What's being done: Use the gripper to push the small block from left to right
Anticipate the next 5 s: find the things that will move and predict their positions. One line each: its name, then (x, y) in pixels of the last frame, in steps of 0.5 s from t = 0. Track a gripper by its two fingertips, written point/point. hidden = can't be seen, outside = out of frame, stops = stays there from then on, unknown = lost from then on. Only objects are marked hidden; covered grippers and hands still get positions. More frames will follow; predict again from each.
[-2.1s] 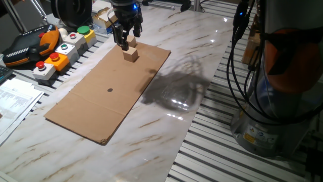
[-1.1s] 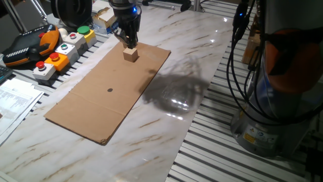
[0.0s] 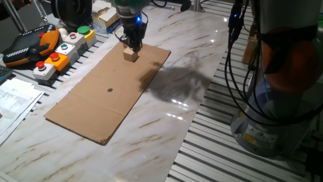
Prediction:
gripper: (137, 50)/(137, 50) (139, 51)/(139, 51) (142, 50)/(142, 50) (145, 50)/(145, 50) (144, 50)/(144, 50) (144, 50)/(144, 50) (144, 49)/(144, 49) (141, 44)/(141, 44) (139, 43)/(139, 43) (141, 41)/(141, 41) (142, 41)/(142, 41)

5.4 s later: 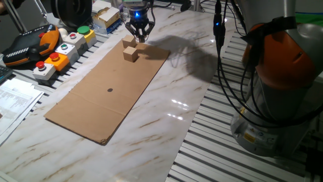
gripper: (142, 41)/(142, 41) (142, 41)/(142, 41) (141, 40)/(141, 40) (140, 40)/(140, 40) (142, 40)/(142, 40) (142, 40)/(142, 40) (139, 38)/(139, 38) (135, 37)/(135, 37) (130, 36)/(130, 36) (128, 36)/(131, 36) (123, 34)/(134, 37)

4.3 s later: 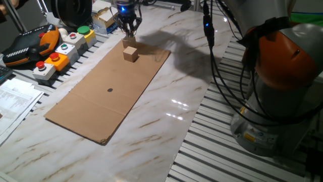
gripper: (129, 36)/(130, 36) (125, 35)/(133, 36) (121, 33)/(135, 36) (121, 34)/(136, 38) (121, 35)/(136, 39) (121, 37)/(136, 41) (121, 38)/(136, 42) (123, 40)/(134, 43) (124, 41)/(133, 43) (125, 39)/(134, 41) (127, 38)/(136, 40)

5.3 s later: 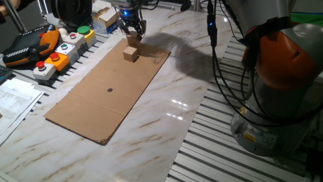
small wooden block: (130, 54) (130, 54) (130, 54) (130, 54) (130, 55) (128, 56) (127, 57) (126, 59) stops
small wooden block: (133, 38) (134, 40) (136, 42) (135, 44) (134, 45) (133, 46) (131, 47) (129, 48) stops
gripper: (129, 37)/(138, 40) (131, 39)/(140, 41) (132, 42)/(141, 44) (131, 43)/(140, 46) (130, 45)/(139, 47) (128, 45)/(137, 48) (127, 46)/(136, 49) (125, 47)/(135, 50) stops

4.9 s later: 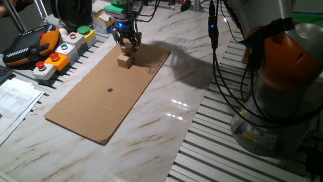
small wooden block: (124, 61) (124, 61) (124, 61) (124, 61) (123, 62) (121, 64) (119, 67) (116, 70) (114, 72) (112, 75) (110, 78)
small wooden block: (128, 50) (128, 50) (128, 50) (128, 50) (127, 52) (125, 54) (123, 56) (120, 59) (118, 61) (115, 64) (113, 67)
gripper: (124, 49)/(133, 51) (124, 49)/(133, 52) (124, 49)/(133, 51) (124, 50)/(133, 52) (123, 51)/(132, 54) (121, 53)/(130, 56) (118, 56)/(127, 58) (117, 59)/(126, 62) (114, 60)/(123, 63) (112, 62)/(121, 66) (109, 65)/(118, 68)

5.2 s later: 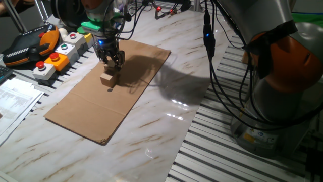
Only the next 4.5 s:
small wooden block: (108, 79) (106, 81) (105, 82) (105, 82) (105, 83) (105, 83) (104, 84) (103, 86) (101, 89) (99, 92)
small wooden block: (112, 68) (110, 69) (108, 69) (108, 70) (108, 71) (108, 72) (107, 72) (106, 75) (104, 77) (101, 79)
gripper: (108, 66)/(117, 69) (106, 67)/(115, 70) (105, 67)/(114, 71) (105, 67)/(114, 71) (104, 67)/(115, 70) (104, 68)/(114, 71) (103, 71)/(113, 74) (100, 73)/(110, 76) (100, 74)/(110, 77) (98, 76)/(108, 79)

